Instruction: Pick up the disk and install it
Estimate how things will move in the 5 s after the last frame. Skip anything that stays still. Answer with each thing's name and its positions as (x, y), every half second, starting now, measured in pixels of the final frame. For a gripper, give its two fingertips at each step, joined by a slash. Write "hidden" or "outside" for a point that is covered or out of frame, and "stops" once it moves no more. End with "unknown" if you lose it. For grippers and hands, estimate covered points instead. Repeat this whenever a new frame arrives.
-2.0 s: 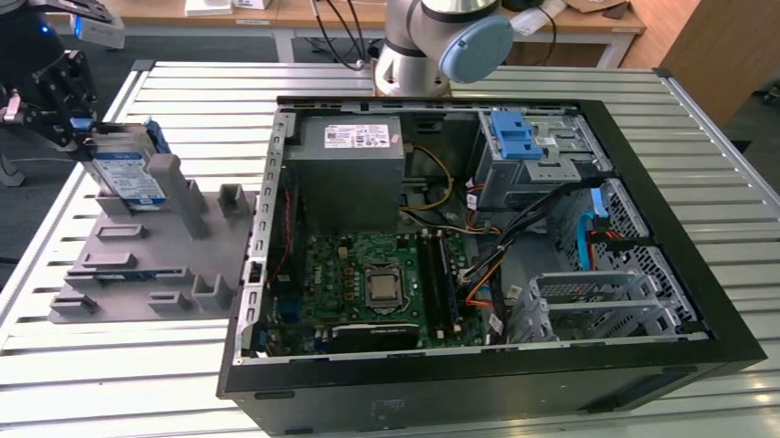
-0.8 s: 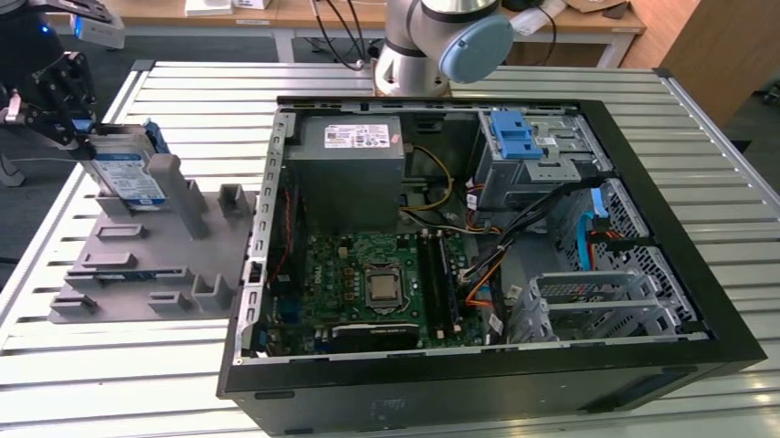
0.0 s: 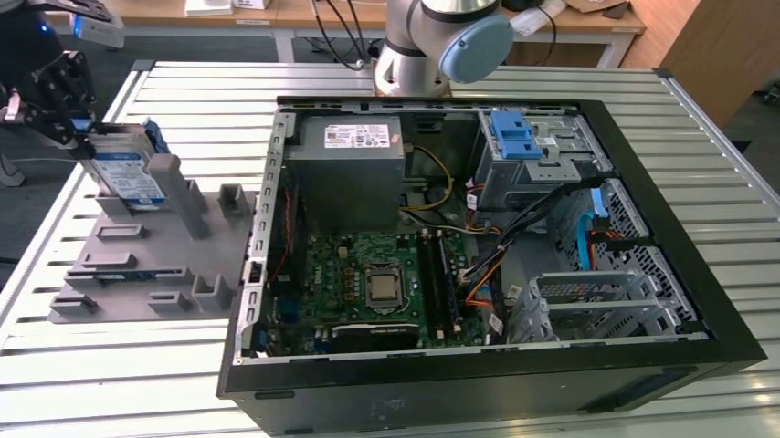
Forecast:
hard disk in blue caddy: (130, 168) (129, 166) (127, 164) (126, 161) (124, 159) (122, 156) (121, 154) (119, 152) (118, 150) stops
gripper: (93, 142)/(84, 157) (92, 140)/(83, 155) (90, 138)/(81, 153) (89, 136)/(79, 150) (87, 133)/(77, 148) (85, 131)/(76, 145) (84, 128)/(74, 143) (82, 126)/(72, 141) (81, 124)/(71, 138) stops

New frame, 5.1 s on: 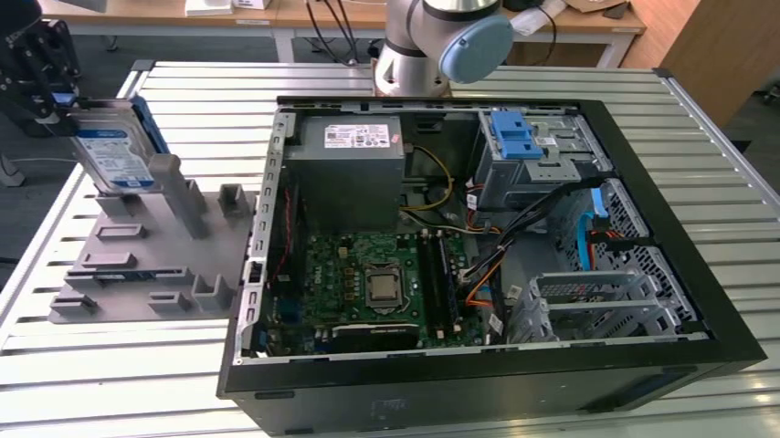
gripper: (78, 119)/(67, 134) (77, 118)/(66, 132) (76, 117)/(66, 132) (76, 116)/(65, 131) (74, 114)/(63, 128) (72, 111)/(62, 126) (71, 109)/(60, 124) stops

